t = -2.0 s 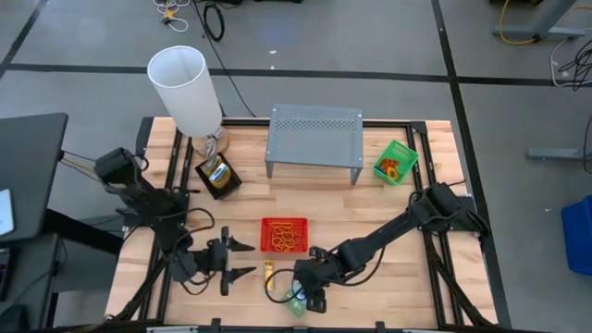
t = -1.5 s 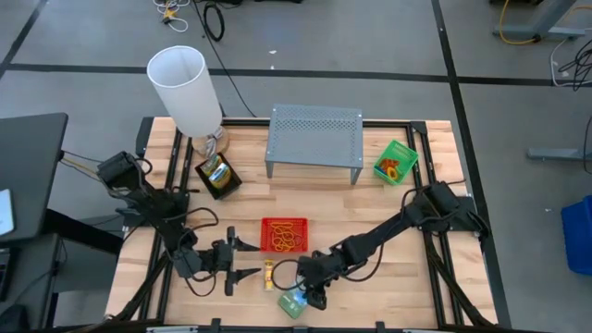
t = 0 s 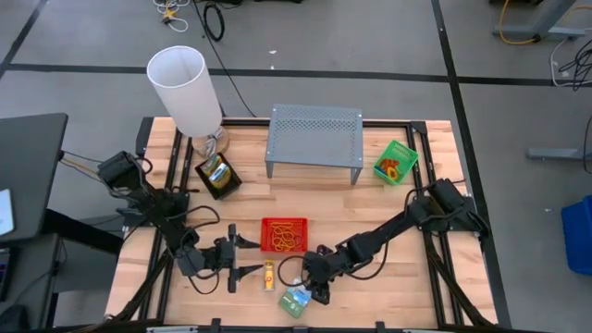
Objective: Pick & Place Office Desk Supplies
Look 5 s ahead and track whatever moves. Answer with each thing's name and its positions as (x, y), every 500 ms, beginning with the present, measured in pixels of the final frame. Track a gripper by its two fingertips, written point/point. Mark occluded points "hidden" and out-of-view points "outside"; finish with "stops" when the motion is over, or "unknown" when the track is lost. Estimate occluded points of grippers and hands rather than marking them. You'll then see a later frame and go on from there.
green and blue battery pack: (295, 300) (298, 295) (300, 291) (302, 283) (302, 272) (304, 273) (307, 267) (309, 265) (310, 262) (309, 259) (308, 255)
robot's left gripper: (263, 247)/(264, 266) (264, 244)/(265, 263) (266, 244)/(267, 262) (270, 247)/(270, 265) (277, 250)/(274, 268) (285, 254)/(280, 270) (295, 254)/(291, 271) (296, 247)/(294, 264) (300, 247)/(300, 262) (302, 246)/(302, 262) (304, 250)/(303, 265)
robot's right gripper: (307, 289)/(309, 278) (308, 289)/(308, 288) (310, 286)/(310, 286) (309, 272)/(309, 272) (308, 267)/(308, 267) (308, 268)/(308, 268) (310, 263)/(310, 263) (310, 263)/(310, 263) (311, 257)/(311, 257) (309, 255)/(309, 255) (308, 253)/(308, 253)

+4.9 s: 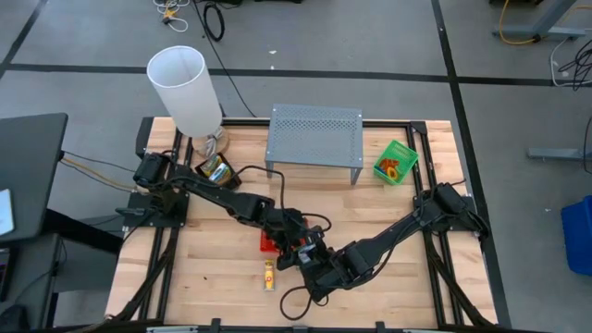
green and blue battery pack: (308, 255) (308, 254) (306, 253) (297, 235) (269, 201) hidden hidden hidden hidden hidden hidden
robot's left gripper: (303, 250)/(303, 266) (304, 253)/(304, 258) (304, 252)/(304, 258) (298, 235)/(298, 241) (270, 199)/(271, 205) (237, 175)/(240, 180) (227, 174)/(230, 178) (226, 183)/(230, 187) (219, 175)/(230, 186) (216, 168)/(230, 180) (247, 206)/(259, 218)
robot's right gripper: (308, 253)/(308, 253) (307, 252)/(307, 252) (307, 254)/(305, 246) (327, 267)/(324, 251) (336, 285)/(333, 272) (334, 285)/(332, 272) (334, 291)/(330, 278) (328, 291)/(324, 278) stops

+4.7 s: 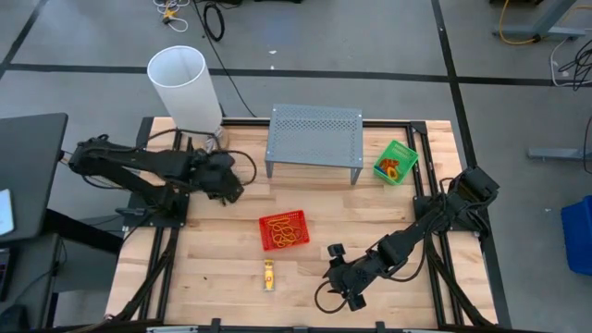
yellow glue stick: (269, 275) (269, 275) (269, 275) (269, 275) (269, 275) (269, 275) (255, 265) (241, 235) (236, 216) (230, 197) (225, 178)
robot's left gripper: (225, 165)/(238, 178) (247, 234)/(260, 244) (265, 276)/(278, 284) (261, 271)/(276, 280) (261, 265)/(276, 273) (260, 268)/(270, 274) (256, 265)/(259, 267) (245, 230)/(248, 232) (248, 193)/(251, 194) (232, 177)/(236, 178) (224, 176)/(227, 177)
robot's right gripper: (328, 291)/(323, 278) (330, 291)/(325, 277) (341, 289)/(337, 277) (346, 297)/(341, 285) (345, 295)/(340, 284) (345, 295)/(340, 283) (345, 295)/(340, 283) (337, 296)/(332, 285) stops

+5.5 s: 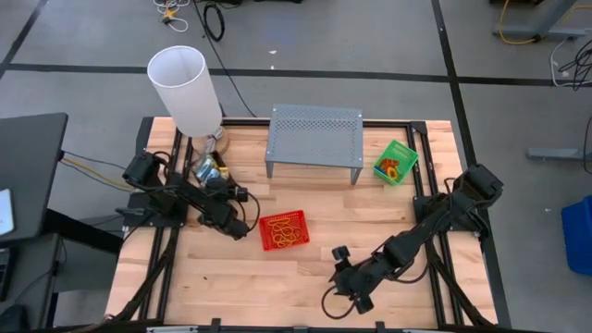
robot's left gripper: (222, 180)/(229, 180) (221, 174)/(228, 175) (221, 169)/(232, 171) (221, 163)/(232, 164) (244, 172)/(246, 173) (244, 180)/(244, 180) (240, 186)/(240, 186) (231, 189)/(231, 190) (226, 189)/(226, 190) (222, 190)/(222, 190) (252, 195)/(252, 195)

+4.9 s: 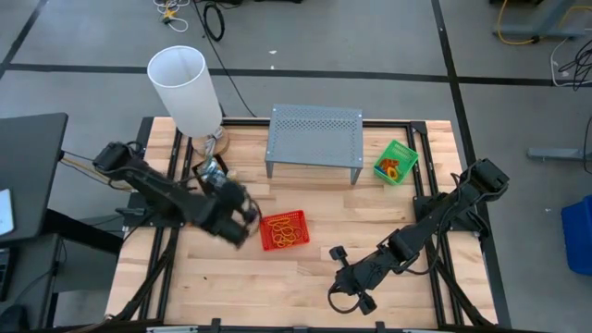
robot's left gripper: (243, 187)/(243, 187) (255, 277)/(255, 277) (255, 288)/(255, 289) (229, 250)/(229, 251) (228, 234)/(228, 234) (228, 221)/(228, 221) (235, 198)/(235, 198) stops
robot's right gripper: (329, 292)/(329, 292) (332, 280)/(332, 280) (344, 283)/(344, 283) (346, 281)/(346, 280) (385, 254)/(385, 254) (396, 236)/(396, 236) (383, 182)/(383, 182) (382, 170)/(389, 163) (360, 197)/(362, 186) (350, 189)/(352, 178) (371, 185)/(376, 177)

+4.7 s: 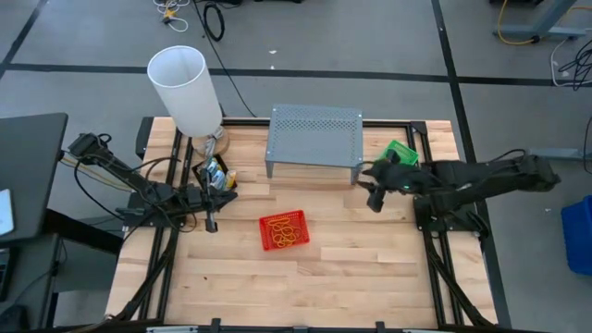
green basket of supplies: (395, 163) (395, 163) (395, 163) (395, 163) (395, 164) (395, 165) (396, 169) (397, 177) (395, 180) stops
robot's right gripper: (355, 183)/(359, 173) (375, 183)/(380, 175) (381, 181)/(386, 174) (379, 182)/(384, 175) (380, 183)/(385, 175) (384, 179)/(385, 177) (389, 184)/(389, 183) (389, 196)/(390, 193) (384, 197)/(387, 188) (384, 201)/(387, 194) (383, 210)/(387, 196)

